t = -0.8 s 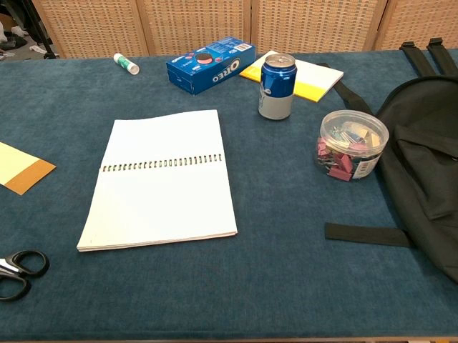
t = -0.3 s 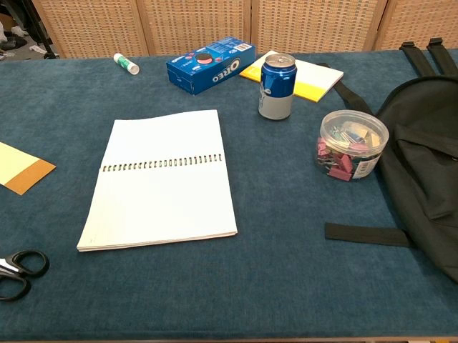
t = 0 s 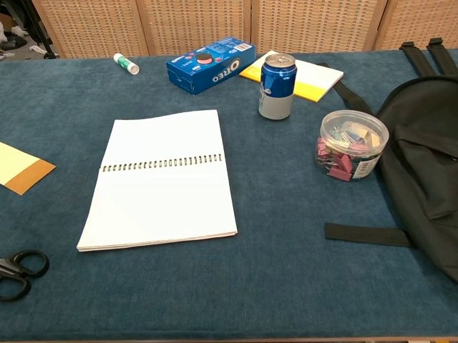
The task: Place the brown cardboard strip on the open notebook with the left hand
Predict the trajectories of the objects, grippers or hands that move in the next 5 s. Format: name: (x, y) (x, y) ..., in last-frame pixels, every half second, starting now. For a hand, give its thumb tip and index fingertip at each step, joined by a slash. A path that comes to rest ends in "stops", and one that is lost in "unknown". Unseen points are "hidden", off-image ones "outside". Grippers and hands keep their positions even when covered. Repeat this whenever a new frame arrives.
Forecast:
brown cardboard strip with tassel: (3, 163) (3, 163) (3, 163) (1, 167) (3, 160) (41, 148) (103, 154) (142, 161) (154, 163) (160, 167) (165, 172)
left robot hand: outside (0, 182)/(26, 141) (0, 186)/(37, 148) (0, 180)/(30, 159) (0, 179)/(35, 155) (43, 168)/(73, 136) (112, 173)/(130, 139) (159, 180)/(168, 147) (177, 183)/(181, 150) (185, 182)/(186, 139) (178, 177)/(184, 115)

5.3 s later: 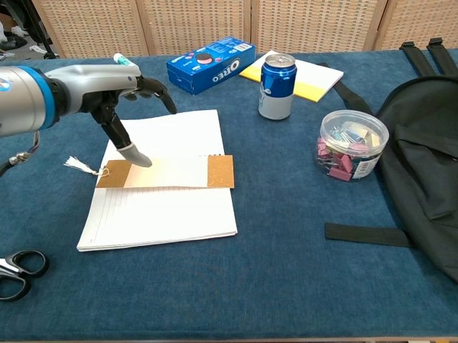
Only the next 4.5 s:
brown cardboard strip with tassel: (165, 172) (165, 172) (167, 173) (167, 177) (161, 179) (165, 180) (162, 182) stops
left robot hand: (151, 164)/(175, 113) (100, 226)/(146, 178) (88, 248)/(135, 200) (88, 251)/(132, 208) (85, 250)/(126, 208) (92, 251)/(130, 209) (94, 248)/(130, 207) (98, 249)/(132, 207) (88, 233)/(123, 180) (60, 192)/(98, 98)

